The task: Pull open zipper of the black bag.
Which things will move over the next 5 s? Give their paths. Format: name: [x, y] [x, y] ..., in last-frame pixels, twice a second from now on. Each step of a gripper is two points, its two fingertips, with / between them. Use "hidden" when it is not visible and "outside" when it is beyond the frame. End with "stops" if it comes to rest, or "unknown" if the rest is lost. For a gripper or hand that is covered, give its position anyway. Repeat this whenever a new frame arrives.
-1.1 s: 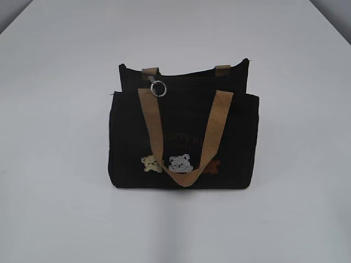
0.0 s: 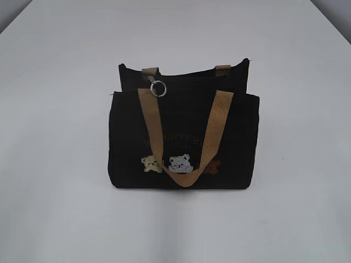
black tote bag: [183, 129] [183, 129] [183, 129] [185, 130] [187, 130] stops
metal ring zipper pull: [157, 87] [157, 87] [157, 87] [160, 89] [162, 90] [162, 90] [165, 89] [169, 87] [173, 85] [223, 77] [243, 79]
left gripper: outside [55, 114]/[37, 91] [108, 150]/[97, 128] [129, 135]/[120, 119] [140, 129]/[131, 119] [140, 129]/[132, 119] [141, 129]/[132, 119] [141, 129]/[133, 119] [142, 128]/[133, 118] [143, 127]/[134, 118] [138, 131]/[130, 122]
right gripper: outside outside outside outside outside [167, 75]/[165, 63] [166, 78]/[164, 67] [164, 81]/[163, 73] [163, 85]/[162, 79] [218, 77]/[216, 71] [255, 85]/[253, 77]

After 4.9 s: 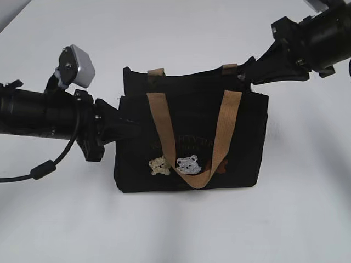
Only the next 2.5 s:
metal ring zipper pull: [244, 78] [239, 84] stops
left gripper: [141, 129]/[132, 119] [124, 144]/[118, 138] outside outside outside outside
right gripper: [246, 80]/[244, 73] [302, 110]/[295, 98] outside outside outside outside

